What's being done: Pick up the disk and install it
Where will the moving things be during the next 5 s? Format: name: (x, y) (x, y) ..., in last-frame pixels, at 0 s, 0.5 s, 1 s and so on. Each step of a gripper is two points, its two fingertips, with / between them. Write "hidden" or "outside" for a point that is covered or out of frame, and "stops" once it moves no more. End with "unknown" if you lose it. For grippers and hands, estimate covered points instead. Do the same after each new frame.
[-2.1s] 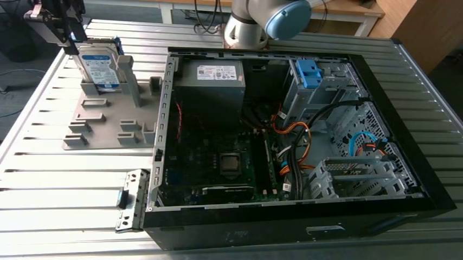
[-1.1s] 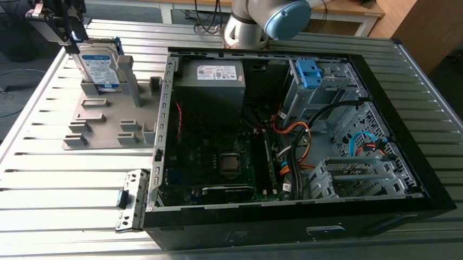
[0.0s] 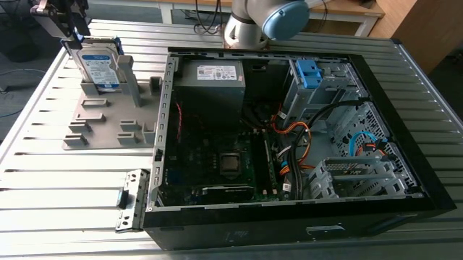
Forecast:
gripper: (85, 35)/(77, 47) (85, 34)/(78, 47) (85, 34)/(79, 47) (85, 34)/(79, 46) (85, 33)/(79, 45) (84, 34)/(78, 46) (85, 37)/(80, 50) (88, 41)/(82, 53) (89, 44)/(84, 56) stops

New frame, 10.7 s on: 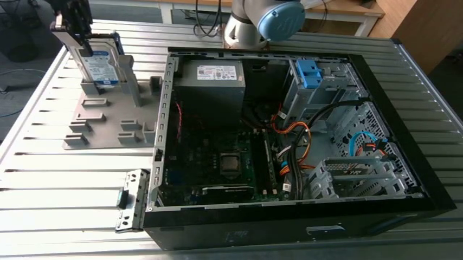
hard disk in blue caddy: (97, 61) (96, 59) (96, 58) (95, 56) (95, 55) (94, 53) (93, 52) (92, 50) (92, 49) stops
gripper: (91, 48)/(88, 55) (90, 46)/(87, 54) (90, 45)/(87, 52) (89, 44)/(86, 51) (88, 42)/(85, 49) (88, 40)/(84, 47) (87, 38)/(83, 46) (86, 37)/(83, 44) (86, 36)/(82, 43) stops

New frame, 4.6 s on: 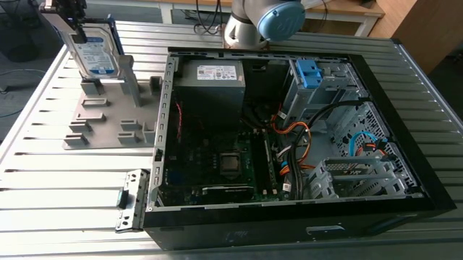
hard disk in blue caddy: (91, 47) (90, 45) (90, 44) (89, 42) (88, 40) (88, 39) (87, 38) (86, 36) (86, 34) (85, 32) (84, 31)
gripper: (85, 34)/(81, 42) (84, 33)/(81, 40) (84, 31)/(80, 38) (83, 29)/(79, 36) (82, 27)/(78, 34) (81, 25)/(77, 33) (80, 23)/(76, 31) (79, 22)/(75, 29) (79, 20)/(74, 27) stops

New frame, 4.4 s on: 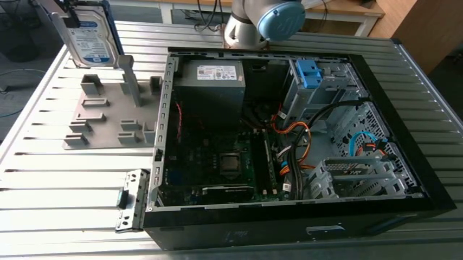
hard disk in blue caddy: (85, 32) (84, 31) (84, 29) (83, 27) (82, 25) (81, 23) (81, 21) (80, 19) (79, 17) (79, 15) (78, 13)
gripper: (78, 19)/(74, 26) (77, 17)/(73, 24) (76, 15)/(72, 22) (75, 13)/(71, 20) (74, 10)/(70, 18) (73, 8)/(69, 16) (72, 6)/(68, 13) (71, 4)/(67, 11) (70, 2)/(66, 9) outside/(65, 7) outside/(64, 5)

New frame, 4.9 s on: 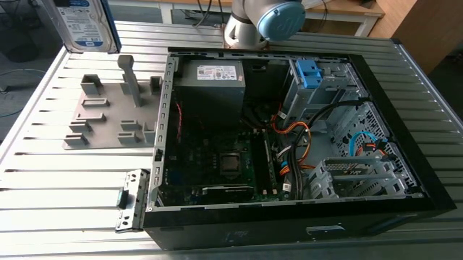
hard disk in blue caddy: (78, 14) (77, 11) (76, 9) (76, 8) (75, 6) (74, 4) (74, 3) stops
gripper: outside/(64, 5) outside/(63, 3) outside/(61, 0) outside outside outside outside outside outside outside outside

